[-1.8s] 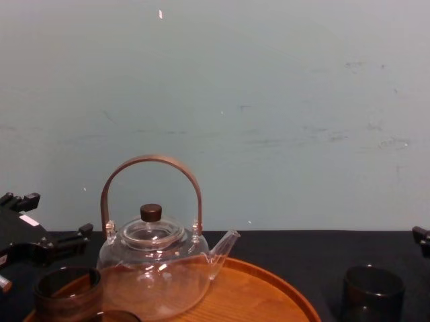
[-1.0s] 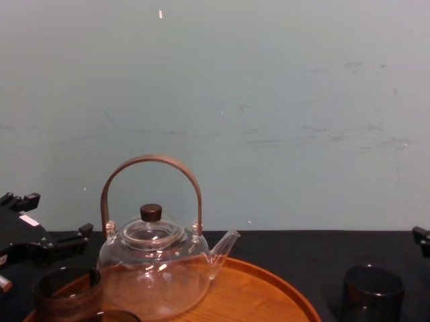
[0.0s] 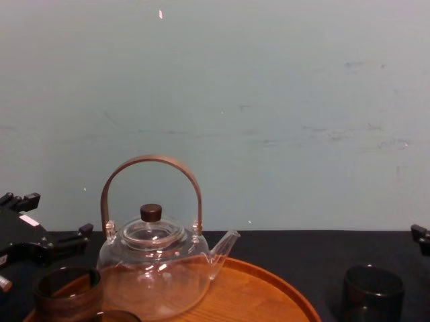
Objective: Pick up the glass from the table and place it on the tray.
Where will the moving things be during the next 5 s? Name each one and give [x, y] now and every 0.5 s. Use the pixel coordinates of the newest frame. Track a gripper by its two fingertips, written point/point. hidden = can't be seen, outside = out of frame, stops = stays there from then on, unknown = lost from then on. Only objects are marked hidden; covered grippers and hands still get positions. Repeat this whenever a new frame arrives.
right gripper: [414, 231]/[429, 209] [413, 226]/[429, 205] [423, 240]/[429, 218] outside outside outside outside outside outside outside outside

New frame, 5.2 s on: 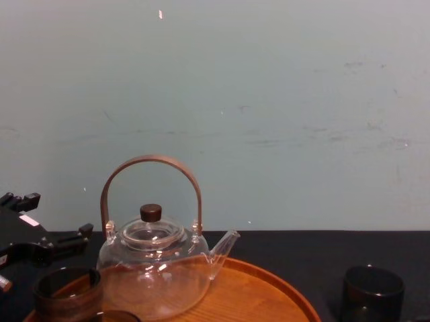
dark tinted glass: hidden hidden hidden [396, 312] [347, 295] [282, 292] [244, 305] [238, 314] [238, 319] stops
right gripper: outside outside outside [389, 317]/[406, 297] [333, 303]/[354, 261] [265, 302]/[289, 258] [226, 321]/[250, 279] [220, 321]/[244, 301] [220, 321]/[243, 314] [220, 321]/[245, 317] [220, 321]/[247, 319]

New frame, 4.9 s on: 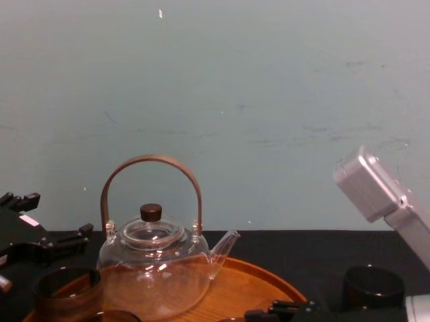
right gripper: [220, 321]/[247, 319] [219, 321]/[247, 319] [243, 321]/[271, 315] [315, 321]/[337, 304] [368, 316]/[385, 289] [407, 305]/[423, 271] [399, 308]/[426, 279] [377, 311]/[413, 286] [361, 308]/[397, 283] [356, 305]/[391, 282] [351, 302]/[385, 280]

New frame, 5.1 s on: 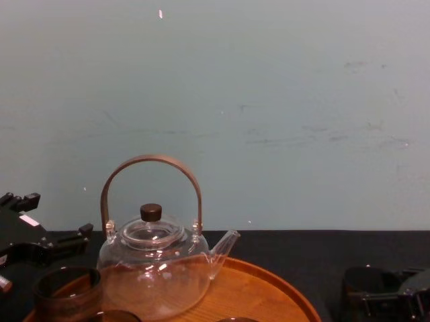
dark tinted glass: [371, 299] [370, 295] [351, 280] [307, 256] [271, 266] [263, 286] [263, 292] [263, 295] stops
right gripper: [350, 302]/[384, 280] [350, 296]/[383, 274] [332, 278]/[363, 255] [289, 256]/[319, 230] [255, 267]/[284, 239] [246, 290]/[274, 260] [246, 300]/[274, 268] [246, 305]/[275, 272] [245, 310]/[276, 274] [269, 308]/[297, 273] [319, 302]/[346, 268]

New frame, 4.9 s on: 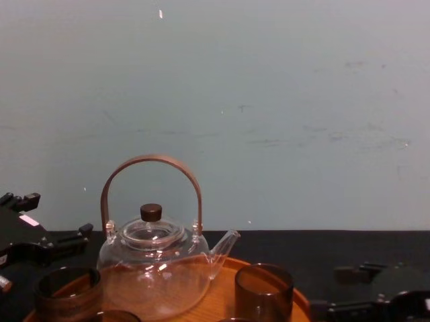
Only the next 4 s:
right gripper: [311, 311]/[337, 275] [352, 270]/[385, 242] [379, 247]/[419, 223] [382, 250]/[426, 228] [381, 253]/[425, 233] [380, 256]/[424, 237] stops

